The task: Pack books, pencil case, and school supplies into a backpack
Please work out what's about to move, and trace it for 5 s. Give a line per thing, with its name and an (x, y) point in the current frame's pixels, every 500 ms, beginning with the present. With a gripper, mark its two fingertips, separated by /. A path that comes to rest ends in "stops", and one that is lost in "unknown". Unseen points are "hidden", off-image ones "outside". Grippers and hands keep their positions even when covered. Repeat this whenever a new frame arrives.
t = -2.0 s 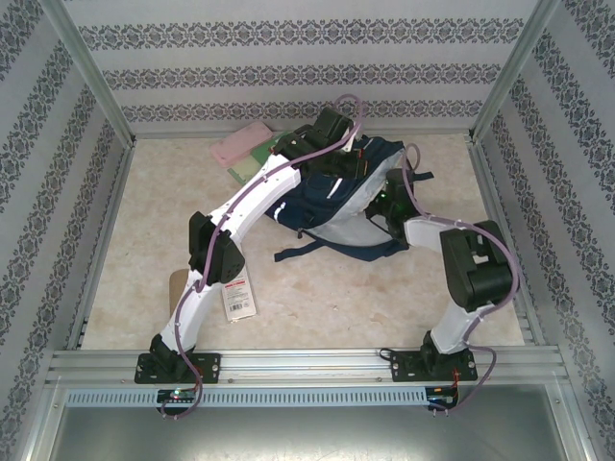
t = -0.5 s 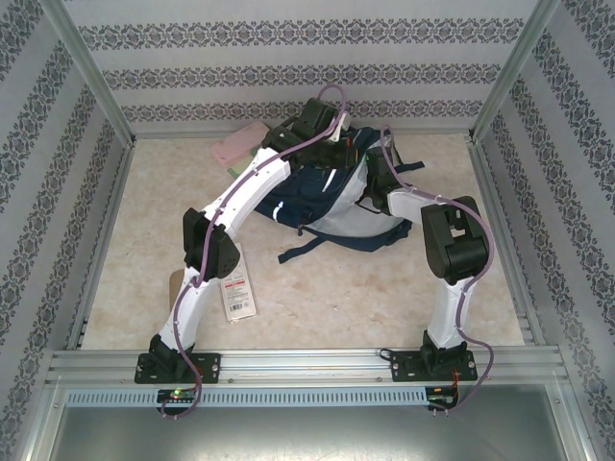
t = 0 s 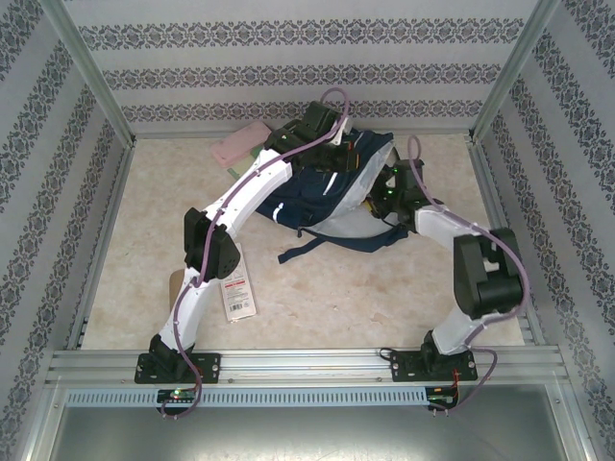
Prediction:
flat white stationery package: (235, 281) (235, 281) (235, 281) (235, 281) (235, 281) (235, 281) (239, 279) (244, 275) (298, 251) (384, 213) (408, 225)
left gripper: (362, 158)/(362, 161) (364, 162)/(362, 171) (341, 167)/(339, 179) (270, 216)/(263, 230) (240, 262)/(231, 275) (234, 280)/(227, 291) (233, 279)/(226, 290) (234, 273)/(227, 284) (268, 248)/(263, 259) (325, 210)/(321, 222) (371, 201)/(364, 212)
right gripper: (369, 185)/(365, 203) (383, 181)/(376, 197) (367, 208)/(362, 225) (321, 221)/(319, 236) (284, 236)/(284, 251) (258, 257)/(259, 271) (250, 264)/(251, 275) (251, 264)/(252, 270) (303, 247)/(302, 252) (387, 220)/(385, 225) (409, 231)/(407, 236)

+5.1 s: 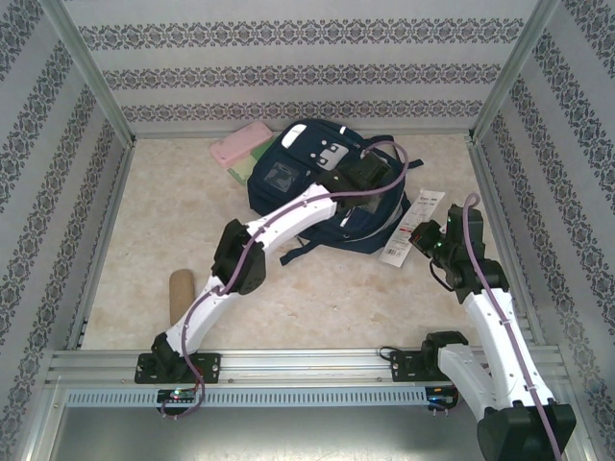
navy blue backpack: (330, 186) (329, 186) (328, 187) (334, 198) (340, 209) (338, 209) (338, 209) (335, 212) (330, 214) stops
flat white stationery package: (412, 228) (412, 231) (413, 233) (400, 218) (386, 202) hidden hidden hidden hidden hidden hidden
left gripper: (381, 200)/(373, 210) (381, 212)/(376, 219) (380, 216)/(377, 220) (374, 196)/(372, 201) (370, 182)/(369, 187) (370, 182)/(369, 187) (370, 182)/(369, 187) (369, 201)/(368, 206) (364, 192)/(361, 204) (284, 150)/(278, 165) (258, 164)/(250, 177)
right gripper: (413, 233)/(411, 238) (413, 236)/(411, 240) (413, 237)/(411, 242) (404, 222)/(402, 227) (388, 206)/(386, 210) (365, 201)/(363, 206) (375, 202)/(372, 213) (399, 198)/(393, 212) (389, 194)/(383, 207) (351, 187)/(346, 203) (338, 181)/(333, 197)

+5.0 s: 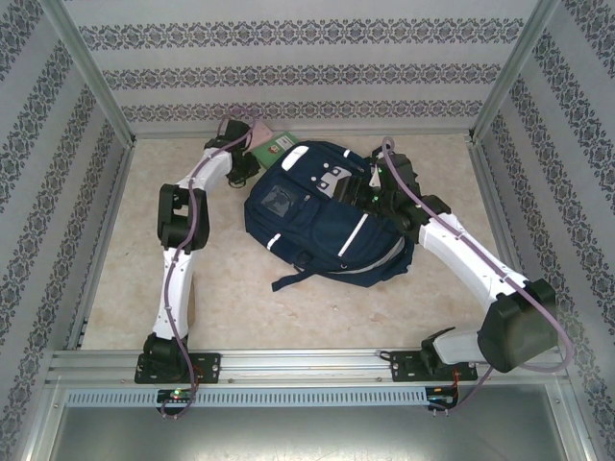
green booklet: (267, 158) (238, 182) (216, 201) (213, 204) (213, 204) (210, 216) (205, 233) (203, 240) (203, 239) (206, 237) (207, 219)
left gripper: (258, 164)/(250, 177) (227, 189)/(219, 200) (203, 207)/(196, 216) (205, 194)/(207, 204) (211, 182)/(215, 194) (210, 192)/(214, 203) (207, 210)/(211, 220) (202, 227)/(206, 237) (205, 227)/(209, 236) (209, 226)/(212, 231) (209, 212)/(210, 216)
right gripper: (338, 181)/(333, 197) (326, 181)/(323, 197) (311, 181)/(308, 196) (266, 184)/(265, 199) (241, 184)/(242, 198) (230, 191)/(232, 204) (222, 201)/(224, 213) (217, 206)/(220, 218) (218, 210)/(222, 221) (220, 209)/(224, 220) (223, 199)/(226, 212)

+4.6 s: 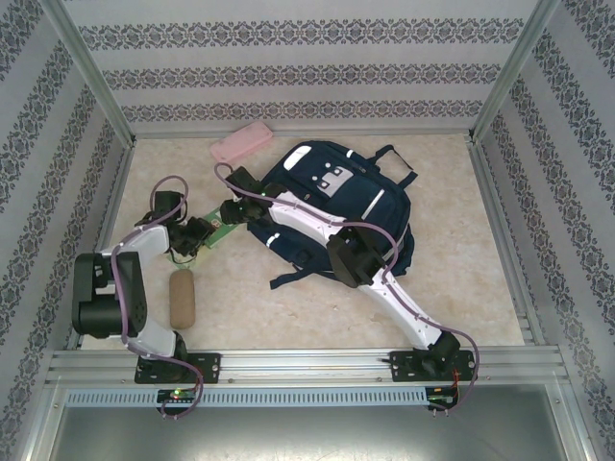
green booklet: (207, 236) (207, 215) (207, 193) (231, 170) (260, 150) (268, 139) (267, 137) (268, 144) (276, 148) (314, 162) (393, 191)
left gripper: (210, 226)/(212, 230) (208, 208)/(210, 213) (206, 191)/(208, 195) (222, 171)/(224, 175) (247, 153)/(249, 156) (258, 145)/(260, 149) (258, 145)/(260, 149) (259, 152)/(261, 156) (260, 155)/(263, 160) (277, 160)/(280, 171) (343, 195)/(341, 206)
right gripper: (220, 208)/(224, 220) (224, 196)/(227, 210) (227, 184)/(230, 199) (258, 174)/(266, 195) (289, 161)/(299, 191) (285, 150)/(287, 182) (268, 148)/(268, 176) (272, 140)/(272, 170) (282, 146)/(284, 164) (319, 161)/(321, 168) (394, 190)/(394, 195)

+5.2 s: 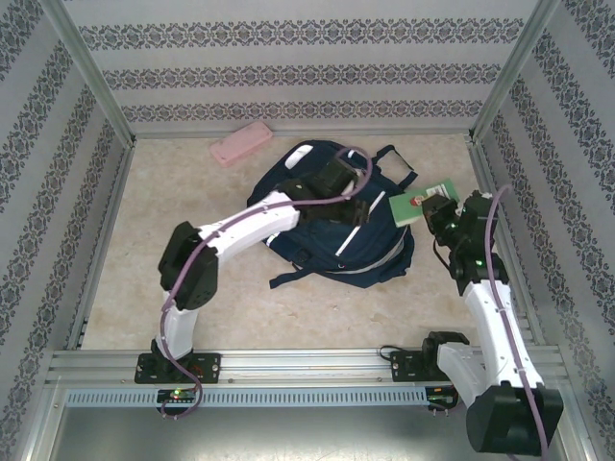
navy blue backpack: (331, 213) (331, 213) (330, 211) (330, 208) (330, 206) stops
green booklet: (424, 203) (425, 222) (424, 220) (423, 212) (383, 201) hidden hidden hidden hidden hidden hidden
left gripper: (369, 208)/(365, 220) (386, 240)/(379, 249) (378, 219)/(373, 226) (363, 185)/(361, 190) (352, 169)/(352, 173) (352, 162)/(352, 166) (351, 161)/(351, 165) (351, 159)/(351, 163) (351, 160)/(351, 164) (352, 163)/(351, 169) (334, 161)/(333, 173)
right gripper: (424, 202)/(423, 206) (423, 220)/(422, 225) (422, 218)/(421, 223) (421, 211)/(419, 216) (380, 196)/(378, 201) (354, 190)/(352, 195) (349, 184)/(347, 189) (350, 181)/(348, 188) (358, 177)/(355, 191) (378, 182)/(373, 197) (369, 189)/(364, 204)

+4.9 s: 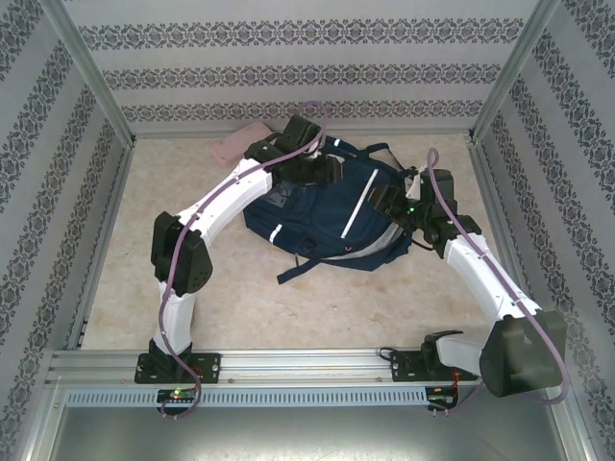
navy blue backpack: (328, 203) (328, 203) (328, 203) (328, 203) (328, 203) (328, 203) (328, 203) (328, 203) (331, 201) (339, 200) (345, 213)
pink pencil case: (241, 144) (241, 144) (241, 144) (241, 144) (223, 184) (226, 235) (236, 249) stops
left gripper: (343, 164)/(341, 176) (298, 148)/(299, 160) (253, 132)/(256, 145) (226, 124)/(231, 135) (225, 175)/(226, 185) (238, 227)/(233, 238) (242, 225)/(239, 236) (209, 205)/(218, 216) (244, 212)/(249, 226) (274, 202)/(274, 210) (296, 164)/(296, 175)
right gripper: (374, 189)/(368, 204) (351, 188)/(345, 203) (327, 188)/(323, 203) (309, 185)/(306, 201) (301, 186)/(298, 202) (290, 193)/(288, 209) (276, 209)/(275, 225) (246, 237)/(250, 254) (330, 173)/(329, 188) (359, 187)/(360, 200) (320, 220)/(321, 234)

